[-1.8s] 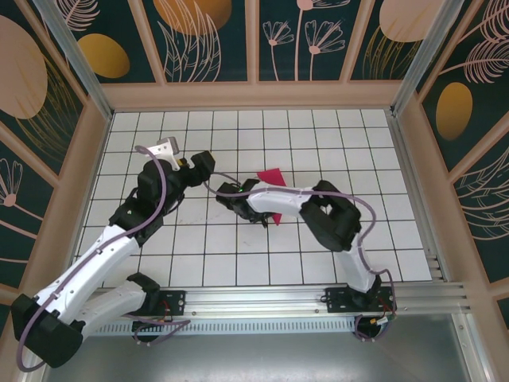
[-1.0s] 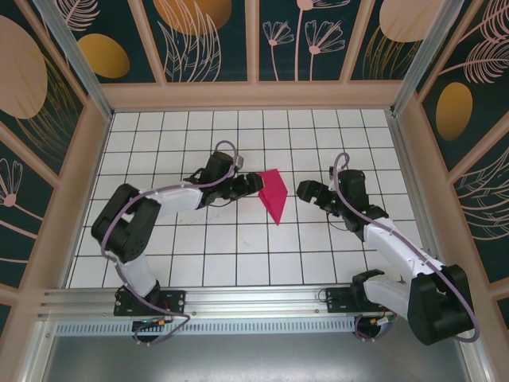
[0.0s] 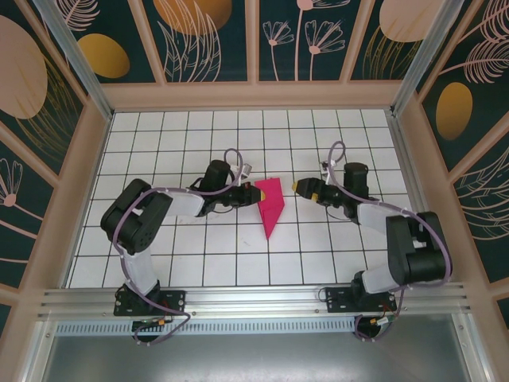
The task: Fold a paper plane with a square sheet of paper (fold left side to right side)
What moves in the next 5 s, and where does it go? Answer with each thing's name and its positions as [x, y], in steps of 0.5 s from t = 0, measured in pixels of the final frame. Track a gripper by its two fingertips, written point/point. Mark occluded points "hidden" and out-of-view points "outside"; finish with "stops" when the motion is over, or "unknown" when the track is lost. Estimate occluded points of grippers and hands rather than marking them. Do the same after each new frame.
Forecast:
robot's left gripper: [263, 197]/[264, 197] [265, 197]/[265, 197] [264, 199]/[265, 199] [247, 186]/[255, 187] [252, 207]/[264, 211] [256, 213]/[270, 219] [258, 213]/[270, 218] [260, 213]/[268, 217] [260, 213]/[267, 216] [250, 209]/[264, 218] [258, 209]/[273, 220]
robot's right gripper: [293, 186]/[302, 190] [278, 189]/[285, 191] [278, 193]/[279, 193] [280, 193]/[280, 194] [275, 184]/[275, 184] [272, 189]/[272, 189] stops

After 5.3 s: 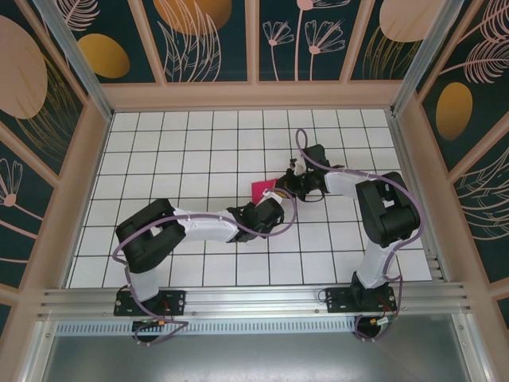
red folded paper: [266, 202] [266, 203] [270, 203] [273, 203] [273, 203] [273, 203] [271, 203] [270, 202] [273, 203] [275, 203] [277, 203]
robot's left gripper: [256, 211]/[269, 219] [259, 213]/[265, 218] [260, 218]/[263, 220] [264, 219]/[267, 221] [264, 219]/[267, 221] [264, 219]/[267, 221] [262, 218]/[268, 221] [262, 213]/[273, 220] [264, 216]/[270, 219] [267, 220]/[269, 221] [272, 223]/[273, 224]
robot's right gripper: [273, 191]/[274, 191] [274, 192]/[274, 192] [276, 181]/[282, 186] [293, 182]/[302, 189] [290, 185]/[300, 193] [283, 181]/[292, 191] [282, 189]/[286, 193] [283, 191]/[284, 191] [283, 191]/[284, 191] [282, 186]/[287, 190] [292, 186]/[298, 191]

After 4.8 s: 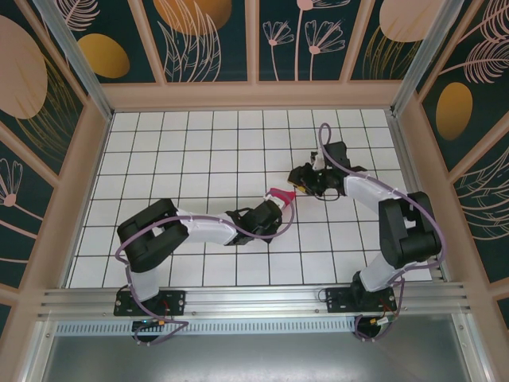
robot's left gripper: [270, 222]/[271, 223] [272, 221]/[273, 221] [270, 216]/[271, 216] [272, 215]/[272, 215] [273, 214]/[274, 214] [273, 215]/[274, 215] [273, 214]/[274, 214] [273, 214]/[275, 214] [268, 211]/[273, 210] [267, 202]/[271, 200] [270, 200]/[274, 198]
robot's right gripper: [288, 180]/[294, 185] [296, 196]/[302, 201] [291, 200]/[297, 204] [283, 198]/[289, 202] [279, 195]/[285, 199] stops

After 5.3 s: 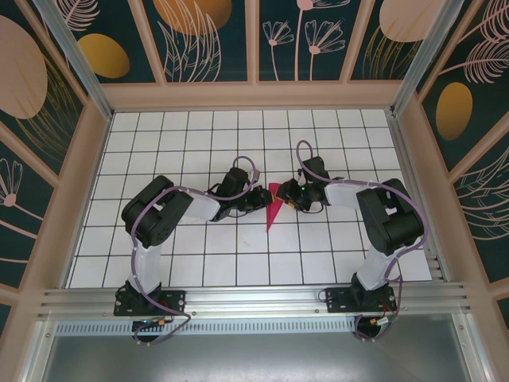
robot's left gripper: [272, 200]/[273, 199] [271, 200]/[272, 199] [271, 201]/[271, 201] [271, 201]/[271, 201] [270, 201]/[271, 201] [270, 201]/[271, 201] [270, 201]/[271, 201] [269, 201]/[270, 201] [261, 199]/[266, 198] [276, 211]/[280, 211] [274, 216]/[278, 215]
robot's right gripper: [277, 197]/[286, 203] [277, 196]/[286, 202] [278, 195]/[286, 201] [277, 190]/[281, 193] [276, 190]/[280, 193] [275, 191]/[279, 194] stops

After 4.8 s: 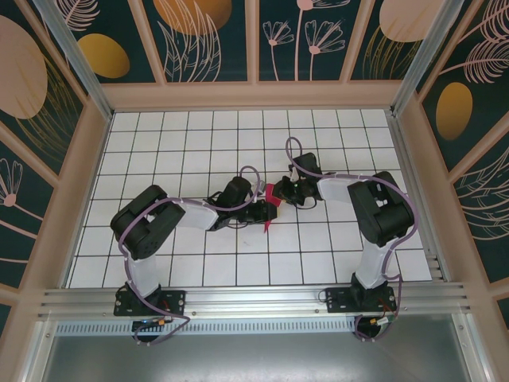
robot's right gripper: [274, 195]/[278, 197] [274, 195]/[278, 197] [279, 190]/[280, 191] [277, 200]/[277, 200] [273, 201]/[274, 201] [270, 200]/[271, 200] [275, 196]/[275, 196] [279, 187]/[280, 187] [290, 176]/[291, 176] [272, 190]/[273, 190] [272, 195]/[273, 195]

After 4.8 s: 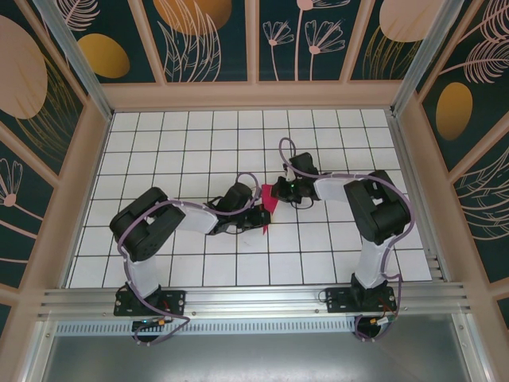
robot's left gripper: [271, 220]/[271, 220] [277, 216]/[277, 215] [273, 224]/[274, 223] [270, 228]/[271, 227] [265, 234]/[265, 233] [274, 215]/[275, 215] [268, 220]/[269, 220] stops
robot's right gripper: [272, 195]/[273, 195] [272, 195]/[273, 195] [272, 194]/[273, 195] [272, 194]/[272, 194] [272, 194]/[272, 194] [272, 194]/[272, 194] [272, 192]/[273, 193] [268, 205]/[268, 205] [267, 204]/[267, 204] [276, 188]/[276, 188] [282, 182]/[282, 182]

